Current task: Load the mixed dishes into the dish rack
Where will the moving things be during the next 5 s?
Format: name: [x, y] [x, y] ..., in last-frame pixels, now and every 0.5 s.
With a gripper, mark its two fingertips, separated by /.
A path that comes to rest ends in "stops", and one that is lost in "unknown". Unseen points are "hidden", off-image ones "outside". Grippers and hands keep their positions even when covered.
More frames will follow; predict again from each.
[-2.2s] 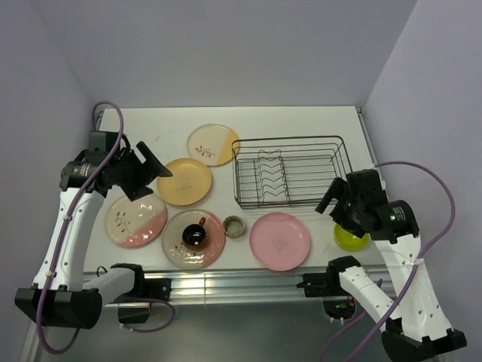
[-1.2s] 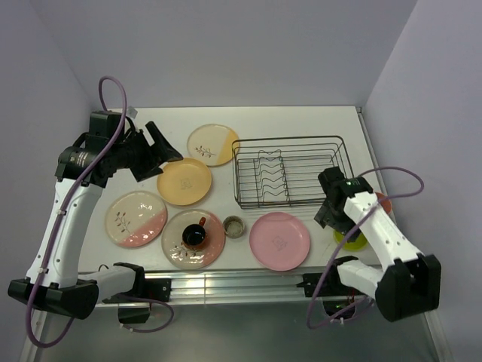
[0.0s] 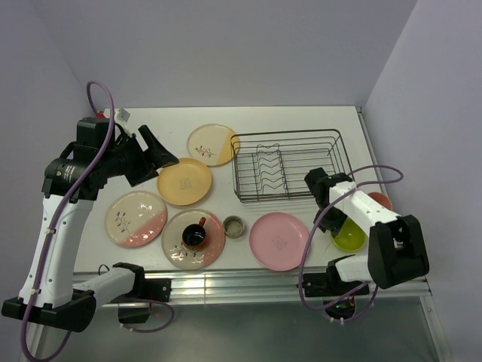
lime green bowl: [349, 236] [346, 240] [309, 206] [265, 163] [253, 135] [257, 118] [262, 101] [267, 109] [279, 139] [285, 158] [282, 161]
robot's left gripper: [158, 172]/[177, 159] [161, 164]/[180, 150] [189, 164]/[202, 150] [210, 158]/[214, 136] [230, 159]/[228, 132] [242, 134]/[235, 110] [245, 115]/[236, 93] [227, 97]/[223, 69] [217, 135]/[237, 128] [231, 146]/[253, 151] [246, 153]/[270, 162]
robot's right gripper: [326, 232]/[335, 236] [330, 231]/[330, 231] [299, 191]/[299, 191] [260, 155]/[260, 155] [258, 133]/[258, 133] [269, 120]/[269, 120] [272, 95]/[272, 95] [277, 106]/[277, 106] [281, 120]/[281, 120] [281, 147]/[281, 147] [278, 145]/[278, 145]

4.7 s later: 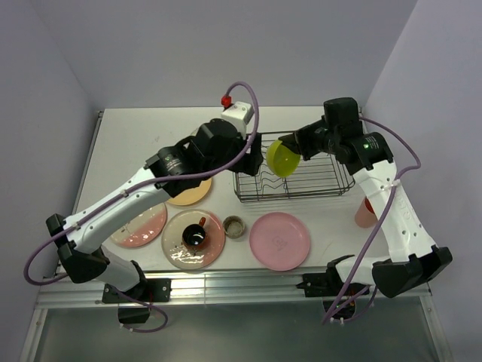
lime green bowl: [283, 158] [280, 164] [278, 162] [274, 164] [274, 164] [249, 152] [246, 154] [249, 157] [250, 158] [251, 158] [259, 158]
robot's left gripper: [240, 151]/[263, 158] [249, 151]/[272, 161] [251, 156]/[269, 163] [255, 157]/[263, 160] [254, 156]/[254, 156] [232, 148]/[232, 149] [236, 157]/[236, 157] [243, 164]/[244, 164] [245, 163]/[245, 163] [244, 164]/[244, 164] [241, 166]/[247, 163]
robot's right gripper: [281, 140]/[281, 140] [275, 146]/[275, 146] [272, 143]/[272, 143] [268, 145]/[268, 145] [264, 145]/[264, 145] [258, 134]/[272, 154] [259, 151]/[279, 163] [256, 153]/[278, 160] [250, 154]/[268, 161] stops

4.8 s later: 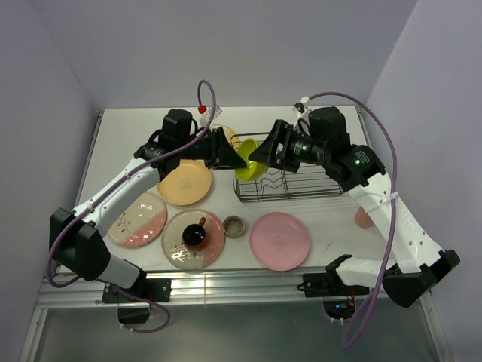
lime green bowl: [251, 159] [275, 156] [300, 153] [318, 162] [324, 167] [323, 171] [322, 172] stops
robot's left gripper: [242, 166]/[246, 164] [221, 161]/[236, 153] [187, 156]/[211, 149] [184, 163]/[208, 158] [183, 167]/[208, 165] [175, 176]/[200, 174] [162, 202]/[188, 199] [163, 219]/[187, 214] [170, 228]/[192, 224] [175, 244]/[189, 241] [189, 242]/[189, 241]
robot's right gripper: [250, 156]/[265, 162] [258, 159]/[275, 165] [291, 148]/[312, 149] [306, 156]/[324, 153] [317, 167]/[333, 162] [314, 170]/[330, 165] [312, 169]/[329, 164] [305, 161]/[324, 157] [293, 148]/[316, 147] [302, 156]/[327, 159] [302, 162]/[327, 163]

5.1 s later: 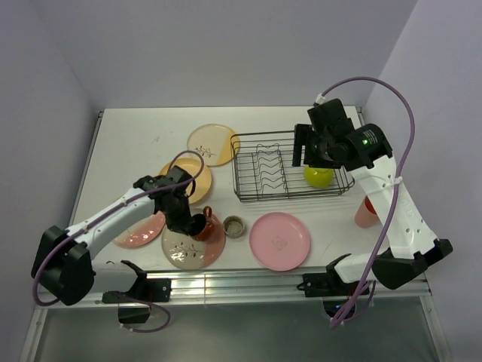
red mug with black interior: [201, 226] [218, 167] [223, 152] [223, 150] [222, 149] [221, 148] [224, 148] [264, 147] [292, 152] [300, 157] [300, 161]
robot's left gripper: [191, 232]/[192, 232] [220, 172]/[220, 172] [229, 160]/[229, 159] [230, 160]/[230, 160] [229, 160]/[229, 159] [228, 158]/[228, 157] [228, 170]/[227, 150] [209, 181]/[215, 159] [193, 187]/[209, 173] [195, 209]/[213, 202] [195, 210]/[213, 202]
robot's right gripper: [295, 161]/[319, 163] [243, 163]/[256, 168] [237, 148]/[244, 153] [227, 149]/[235, 154] [218, 148]/[227, 153] [214, 144]/[221, 150] [212, 148]/[219, 153] [253, 140]/[267, 149] [282, 153]/[305, 162] [289, 155]/[313, 160] [291, 161]/[314, 162]

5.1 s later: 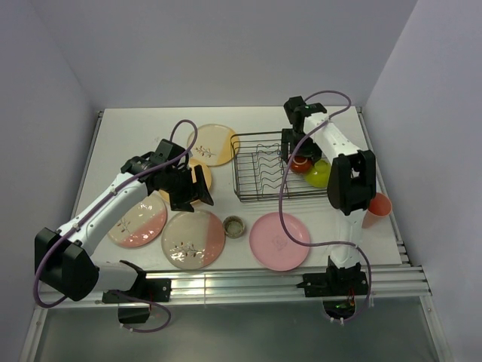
lime green bowl: [319, 173] [322, 173] [322, 173] [322, 173] [322, 172] [322, 172] [322, 172] [321, 170] [320, 160] [320, 158] [320, 156]
robot's left gripper: [194, 210]/[212, 203] [192, 211]/[211, 205] [192, 218]/[211, 213] [201, 222]/[220, 219] [202, 224]/[222, 220] [202, 224]/[222, 221] [204, 223]/[223, 220] [203, 225]/[222, 222] [200, 227]/[220, 224] stops
robot's right gripper: [289, 163]/[312, 164] [288, 166]/[310, 166] [288, 166]/[310, 166] [288, 165]/[310, 165] [286, 162]/[310, 163] [291, 148]/[316, 150] [324, 181]/[324, 181] [325, 182]/[325, 182] [321, 163]/[321, 163] [301, 173]/[301, 173] [295, 173]/[295, 173]

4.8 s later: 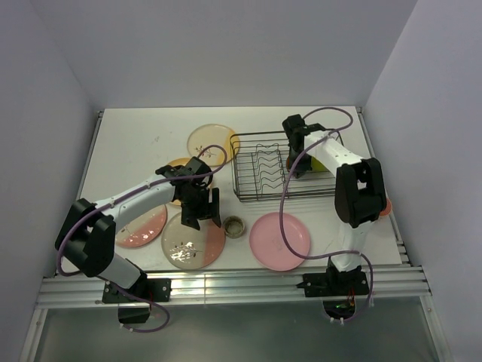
small speckled grey cup: [234, 226] [234, 226] [234, 226] [234, 226] [234, 218] [241, 200] [241, 173] [244, 167] stops
robot's left gripper: [200, 228]/[220, 225] [199, 228]/[219, 225] [205, 226]/[223, 223] [215, 224]/[227, 222] [223, 225]/[223, 225] [234, 199]/[234, 199] [236, 175]/[236, 175] [241, 170]/[241, 170] [242, 169]/[242, 169] [241, 169]/[241, 169] [242, 172]/[237, 158]
robot's right gripper: [298, 177]/[298, 177] [294, 169]/[294, 169] [283, 158]/[297, 161] [292, 159]/[314, 165] [296, 160]/[318, 166] [260, 186]/[279, 194] [249, 164]/[254, 175] [256, 148]/[251, 158] [246, 151]/[241, 160] [241, 155]/[238, 161] [239, 159]/[237, 165]

